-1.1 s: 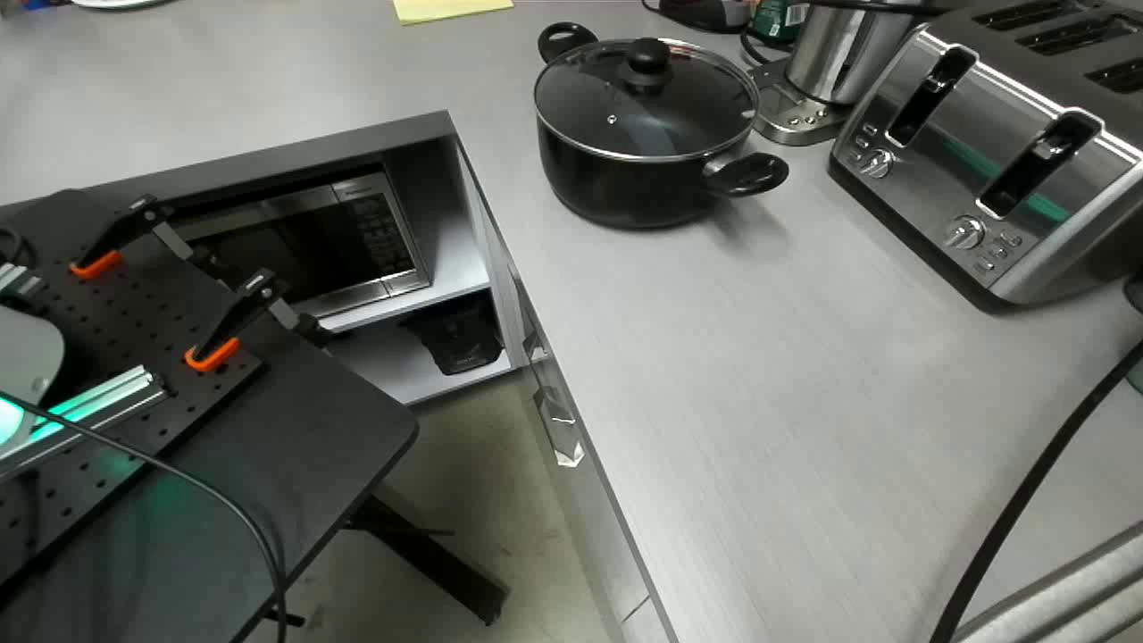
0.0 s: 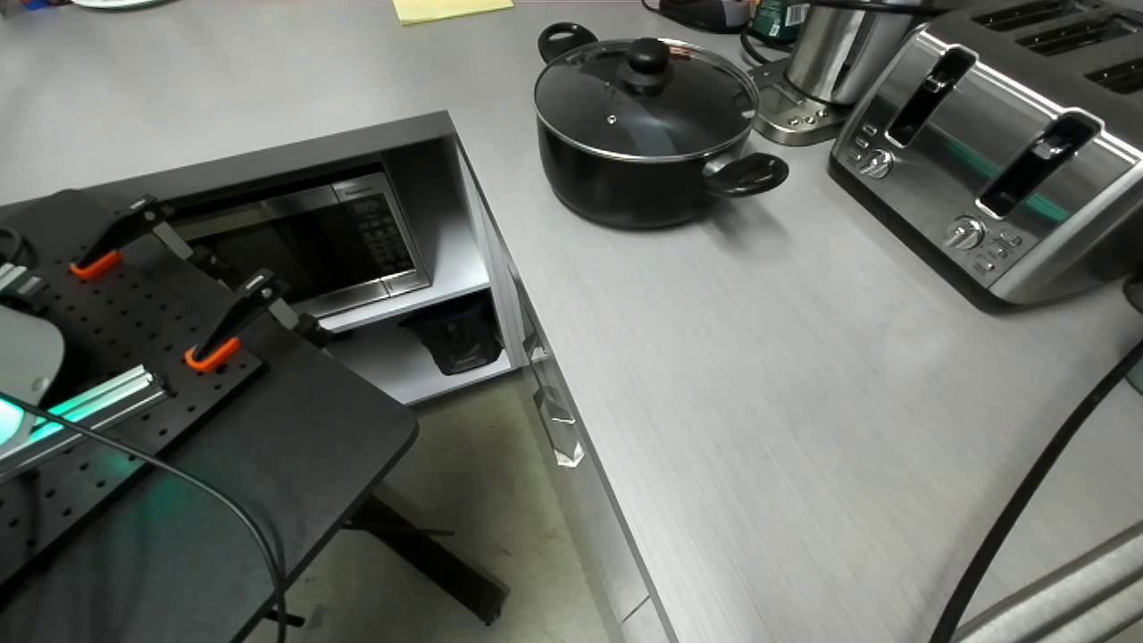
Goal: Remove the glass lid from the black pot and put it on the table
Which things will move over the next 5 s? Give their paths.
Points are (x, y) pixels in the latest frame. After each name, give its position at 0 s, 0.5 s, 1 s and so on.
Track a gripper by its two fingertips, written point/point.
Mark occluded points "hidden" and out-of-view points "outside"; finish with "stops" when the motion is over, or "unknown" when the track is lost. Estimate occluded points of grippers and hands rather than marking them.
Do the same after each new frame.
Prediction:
glass lid with black knob: (646, 96) (646, 96) (646, 96) (646, 96) (646, 96) (646, 96) (647, 95) (648, 93) (654, 82) (627, 18) hidden
robot gripper: outside outside outside outside (595, 25)/(630, 2) (615, 49)/(647, 23) (634, 67)/(656, 43) (644, 73)/(654, 56) (646, 61)/(655, 45) outside outside

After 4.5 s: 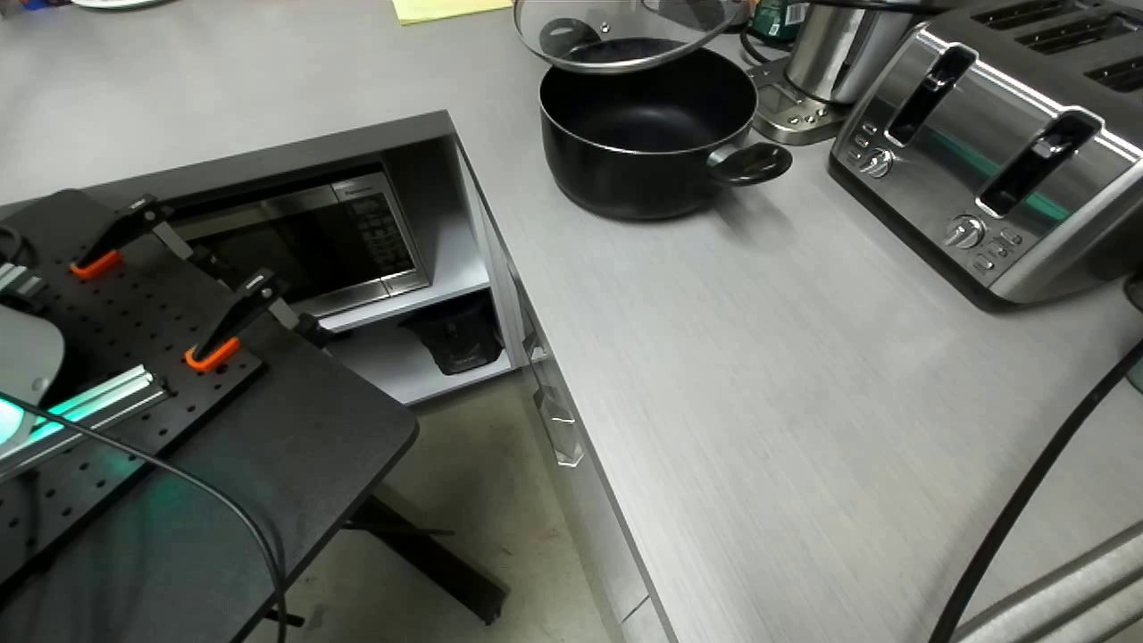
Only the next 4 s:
glass lid with black knob: (625, 14) hidden hidden hidden (468, 18) (479, 45) (488, 60) (497, 69) (505, 79)
robot gripper: outside outside outside outside outside (489, 32)/(479, 23) (496, 39)/(484, 29) (505, 49)/(493, 39) (514, 59)/(502, 48)

